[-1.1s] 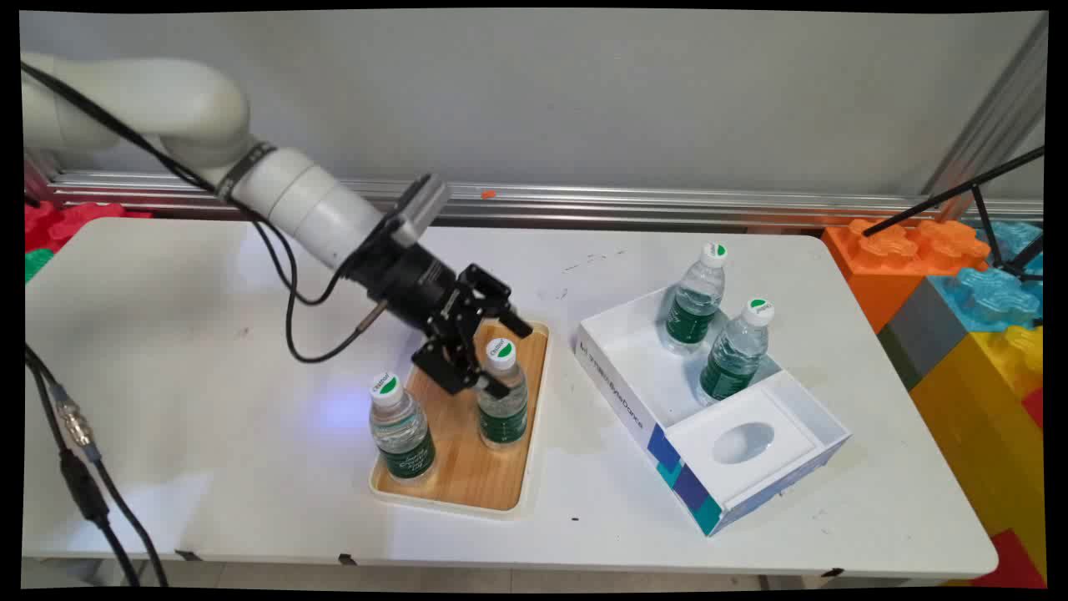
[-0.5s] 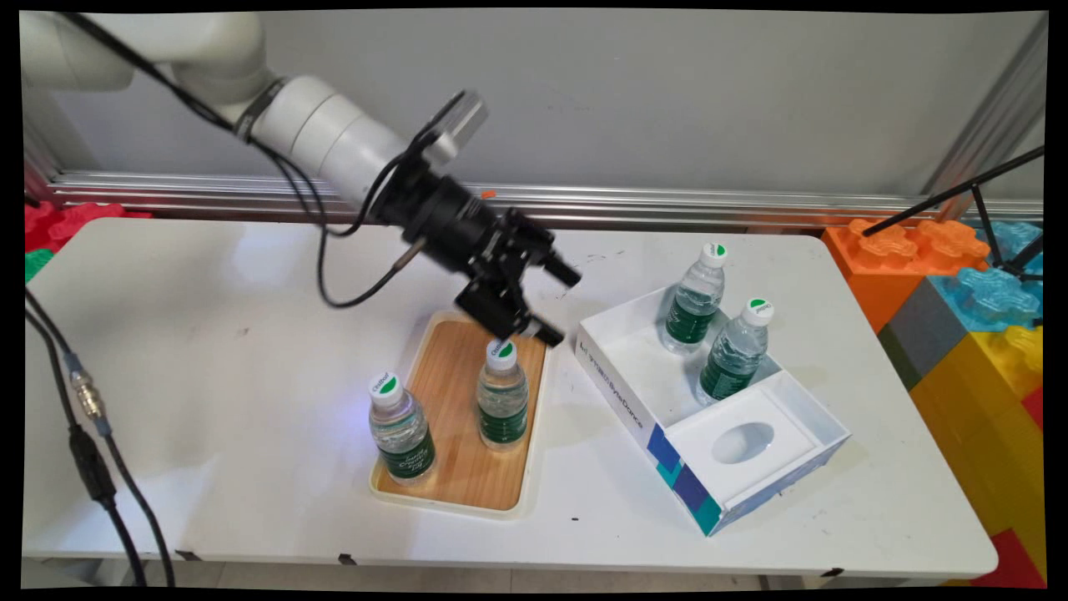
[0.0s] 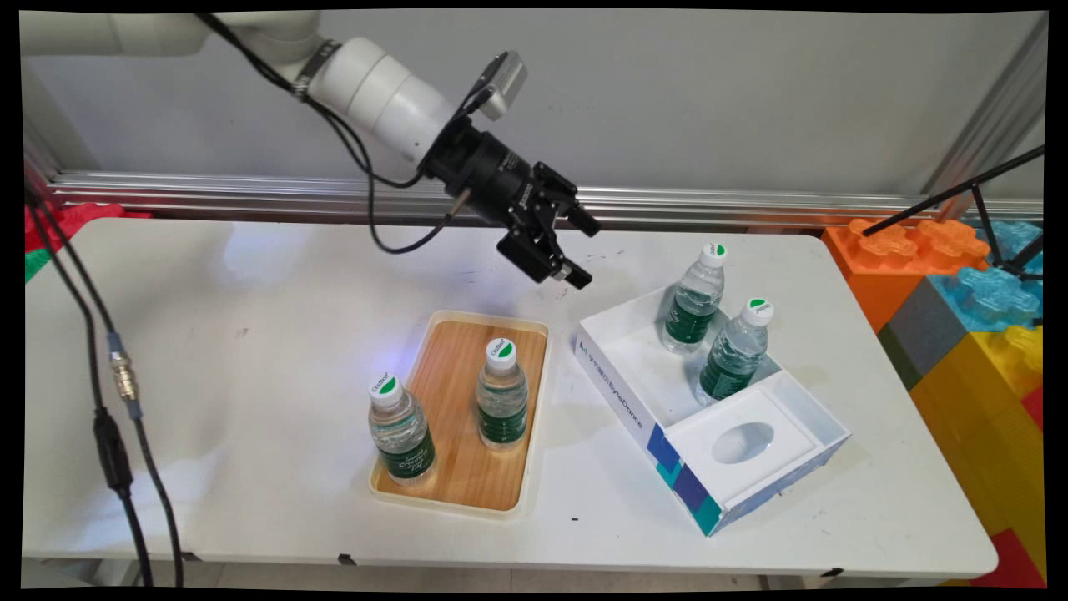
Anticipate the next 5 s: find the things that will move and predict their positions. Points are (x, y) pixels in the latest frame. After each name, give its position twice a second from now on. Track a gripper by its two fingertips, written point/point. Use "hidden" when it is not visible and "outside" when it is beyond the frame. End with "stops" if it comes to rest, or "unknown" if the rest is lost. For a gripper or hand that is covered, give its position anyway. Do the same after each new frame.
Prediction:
water bottle with green label: (696, 299) (696, 299) (696, 299) (696, 299) (696, 299) (696, 298) (698, 287) (684, 253) (626, 232) (526, 246) (469, 283)
black two-finger gripper: (587, 280)/(596, 229) (609, 274)/(615, 226) (657, 279)/(657, 234) (677, 293)/(676, 247) (698, 308)/(694, 260) (714, 315)/(709, 272) (720, 300)/(716, 267) (708, 266)/(705, 232) (649, 245)/(649, 211) (543, 261)/(548, 226) (481, 300)/(491, 266)

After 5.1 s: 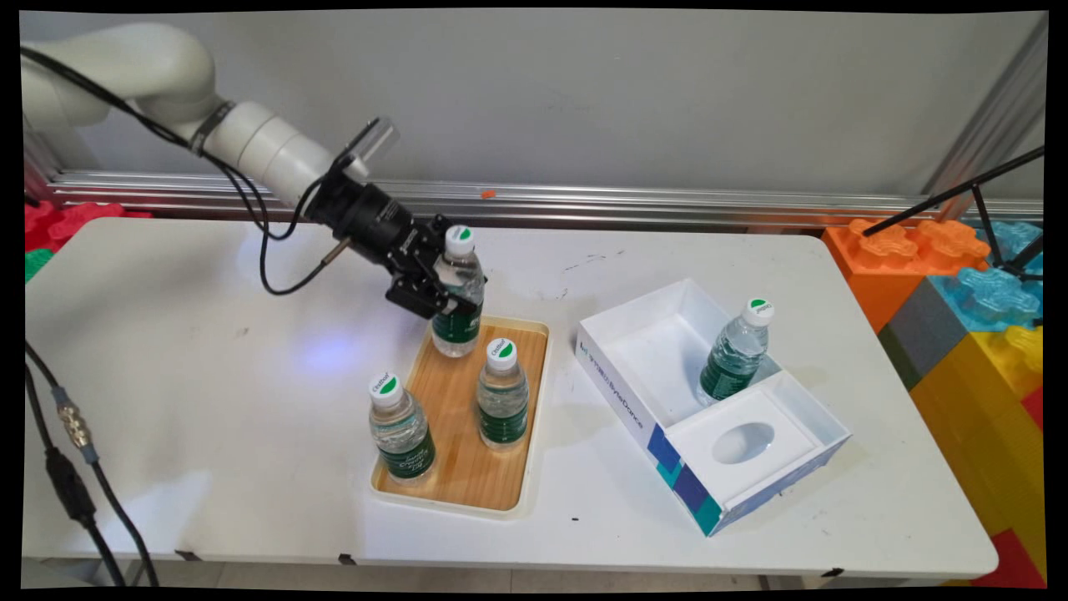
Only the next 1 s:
water bottle with green label: (457, 294) (447, 321) (442, 334)
black two-finger gripper: (467, 312)/(479, 279) (457, 342)/(472, 306) (449, 358)/(471, 315)

